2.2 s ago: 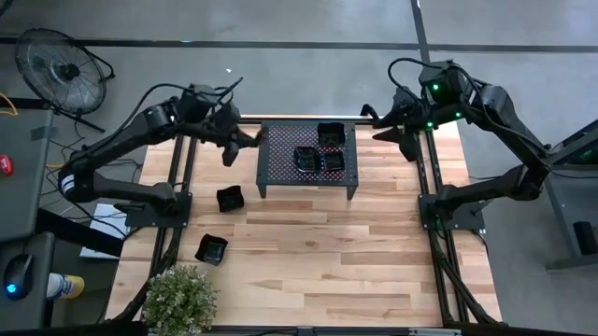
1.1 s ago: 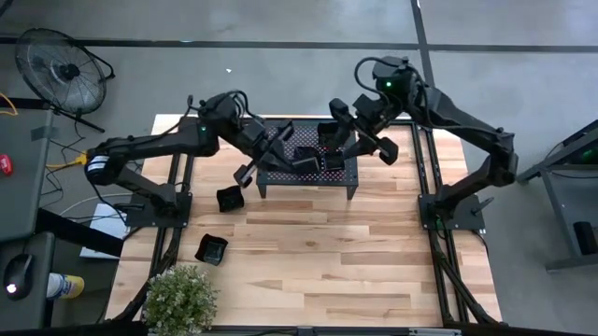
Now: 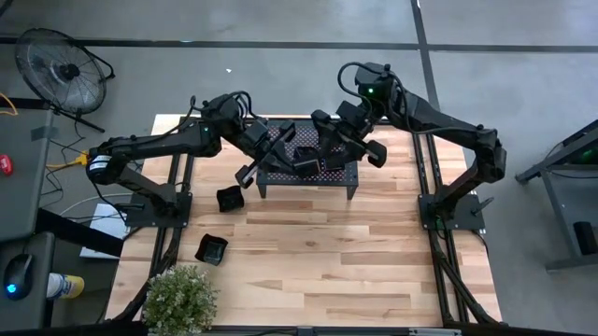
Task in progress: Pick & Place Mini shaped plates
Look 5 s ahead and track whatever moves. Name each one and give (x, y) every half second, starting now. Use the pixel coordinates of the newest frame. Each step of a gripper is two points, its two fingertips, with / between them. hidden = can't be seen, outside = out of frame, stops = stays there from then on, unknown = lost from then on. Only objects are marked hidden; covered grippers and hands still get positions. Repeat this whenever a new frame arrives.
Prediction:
robot's left gripper: (297, 173)/(297, 173) (297, 174)/(297, 174) (296, 174)/(296, 174) (297, 173)/(297, 173) (305, 162)/(298, 171) (280, 153)/(273, 162) (270, 168)/(265, 176) (249, 155)/(244, 163) (248, 168)/(242, 174) stops
robot's right gripper: (329, 169)/(318, 163) (326, 169)/(320, 165) (323, 169)/(320, 167) (322, 169)/(322, 168) (326, 171)/(326, 171) (322, 147)/(322, 147) (329, 140)/(329, 140) (320, 153)/(320, 153) (328, 147)/(328, 147) (341, 153)/(341, 153) (337, 161)/(337, 161)

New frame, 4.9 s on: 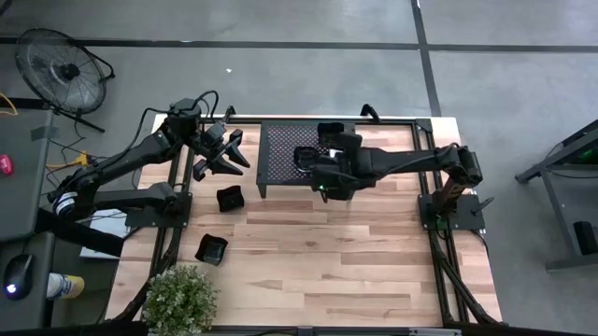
robot's right gripper: (338, 160)/(338, 160) (336, 162)/(336, 162) (332, 165)/(332, 165) (334, 165)/(334, 165) (335, 168)/(335, 164) (335, 166)/(335, 160) (319, 157)/(320, 157) (323, 158)/(323, 158) (320, 159)/(320, 159) (323, 156)/(323, 156) (323, 145)/(323, 145)

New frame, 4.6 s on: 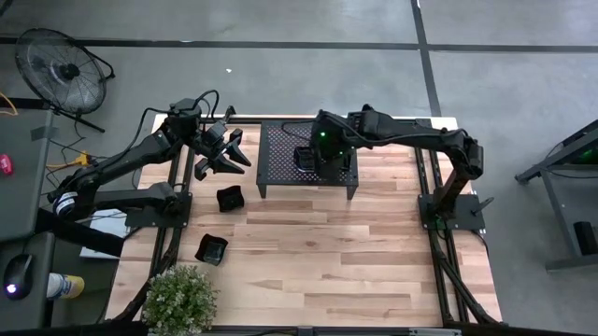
robot's right gripper: (321, 154)/(321, 154) (333, 144)/(333, 144) (346, 150)/(347, 148) (341, 155)/(342, 151) (343, 155)/(344, 151) (342, 153)/(343, 149) (341, 155)/(342, 151) (340, 155)/(341, 152) (344, 148)/(345, 147) (343, 153)/(343, 153) (342, 154)/(343, 153)

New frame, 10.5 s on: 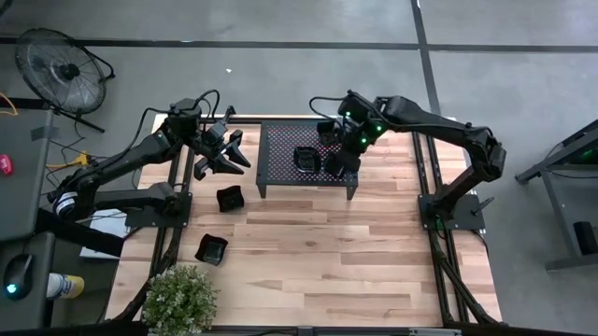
robot's left gripper: (249, 166)/(243, 172) (249, 166)/(243, 172) (250, 165)/(244, 171) (250, 163)/(244, 169) (250, 163)/(244, 169) (249, 163)/(243, 170) (249, 163)/(243, 170) (250, 163)/(243, 169) (250, 162)/(244, 168) (252, 159)/(247, 166) (257, 153)/(254, 159)
robot's right gripper: (337, 160)/(337, 160) (339, 164)/(339, 164) (339, 168)/(339, 168) (338, 168)/(338, 168) (342, 170)/(342, 170) (343, 163)/(343, 163) (355, 169)/(355, 169) (350, 169)/(350, 169) (347, 165)/(347, 165) (352, 150)/(352, 150) (350, 147)/(350, 147)

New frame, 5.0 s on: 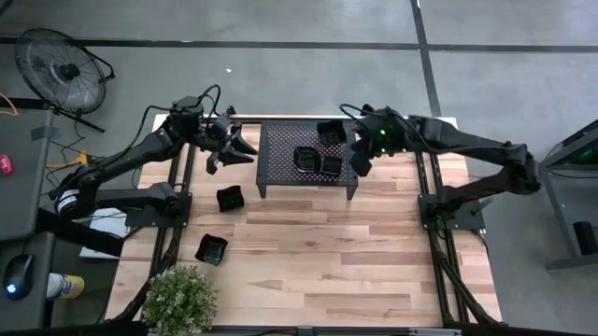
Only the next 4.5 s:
robot's left gripper: (257, 154)/(253, 160) (254, 143)/(254, 146) (239, 162)/(244, 164) (232, 178)/(238, 181) (224, 184)/(229, 188) (224, 182)/(228, 187) (224, 187)/(230, 191) (226, 187)/(231, 192) (224, 192)/(225, 192) (219, 187)/(219, 187)
robot's right gripper: (350, 146)/(350, 146) (359, 153)/(359, 153) (368, 158)/(368, 158) (385, 158)/(385, 158) (386, 165)/(387, 161) stops

